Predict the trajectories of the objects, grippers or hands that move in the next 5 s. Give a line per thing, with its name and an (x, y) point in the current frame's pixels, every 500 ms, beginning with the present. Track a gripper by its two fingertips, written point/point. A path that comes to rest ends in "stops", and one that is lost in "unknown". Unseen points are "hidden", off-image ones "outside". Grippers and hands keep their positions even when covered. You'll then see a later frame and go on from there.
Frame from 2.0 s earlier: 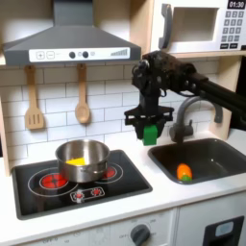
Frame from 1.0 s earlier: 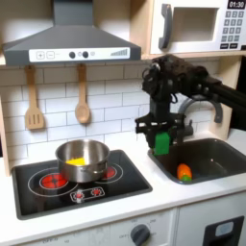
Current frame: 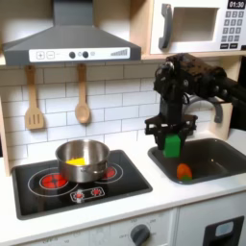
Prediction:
green block: (171, 146) (163, 152) (152, 157) (143, 164) (139, 169) (137, 172) (137, 174) (137, 176) stops
gripper: (163, 146)/(174, 145) (155, 151)/(166, 150) (143, 157)/(154, 156) (135, 164)/(145, 163) (130, 169)/(140, 168) (128, 173)/(138, 171) (128, 174)/(138, 172) (128, 178)/(138, 176) (124, 178)/(143, 174) (122, 163)/(141, 160) (110, 146)/(129, 144)

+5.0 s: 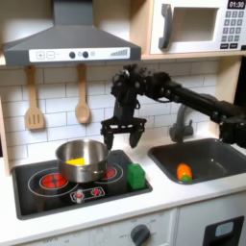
gripper: (110, 146)/(129, 144) (94, 146)/(113, 144) (83, 147)/(102, 146) (73, 152)/(93, 150) (69, 153)/(88, 151) (68, 154)/(87, 151) (67, 156)/(86, 153) (68, 162)/(87, 159) (66, 164)/(85, 161) (66, 169)/(85, 165) (67, 168)/(84, 164)

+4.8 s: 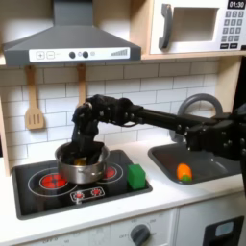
yellow cheese wedge: (75, 165) (72, 165) (68, 164) (73, 162) (76, 160) stops
gripper: (67, 168)/(85, 164) (68, 166)/(81, 163) (71, 165)/(81, 162) (78, 154)/(84, 152) (85, 145)/(86, 145) (78, 147)/(87, 145) (71, 154)/(87, 147) (74, 159)/(88, 150) (76, 159)/(88, 150) (72, 156)/(84, 147) (71, 160)/(82, 150)

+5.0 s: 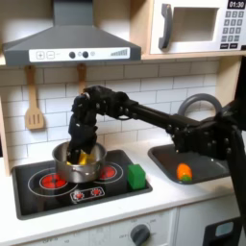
yellow cheese wedge: (76, 160) (76, 161) (76, 161) (77, 162) (89, 157) (111, 145) (134, 133) (157, 126) (176, 136) (185, 150) (185, 169)
toy carrot: (184, 173) (184, 173) (184, 173) (184, 173) (184, 173) (184, 173) (184, 173) (184, 173) (184, 173) (184, 173) (198, 168)
gripper: (71, 160)/(82, 150) (69, 165)/(81, 154) (70, 170)/(81, 160) (72, 171)/(81, 163) (76, 165)/(86, 158) (82, 143)/(94, 136) (110, 127)/(123, 121) (145, 128)/(159, 124) (168, 138)/(182, 135) (176, 152)/(191, 150) (167, 166)/(186, 165)

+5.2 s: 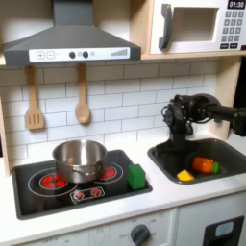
green block: (136, 177) (136, 177) (136, 177) (136, 177) (136, 177) (137, 177) (138, 178) (142, 166) (133, 148) (113, 141) (96, 141)
toy carrot: (205, 165) (203, 163) (208, 166) (209, 167) stops
gripper: (165, 166)/(184, 164) (149, 151)/(168, 149) (136, 150)/(155, 147) (129, 161)/(148, 158) (123, 175)/(142, 172) (124, 182)/(142, 178) (129, 180)/(140, 178) (133, 170)/(143, 168) (124, 145)/(135, 143) (102, 135)/(112, 134) (86, 138)/(96, 136)

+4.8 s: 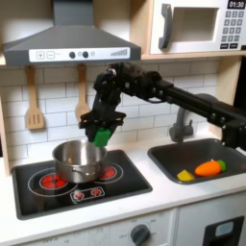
green block: (101, 136) (89, 147) (76, 158) (71, 165) (71, 166) (71, 166) (72, 166) (73, 166) (73, 167) (84, 159) (96, 146)
steel pot: (80, 161) (80, 161) (80, 161) (80, 161) (80, 161) (80, 161) (78, 162) (76, 163) (75, 164) (77, 164) (78, 165)
gripper: (92, 137)/(101, 136) (79, 141)/(89, 140) (70, 147)/(81, 145) (65, 148)/(84, 144) (63, 149)/(82, 145) (64, 154)/(82, 150) (62, 159)/(81, 155) (60, 169)/(79, 165) (62, 172)/(77, 168) (71, 170)/(85, 166) (85, 148)/(98, 145)

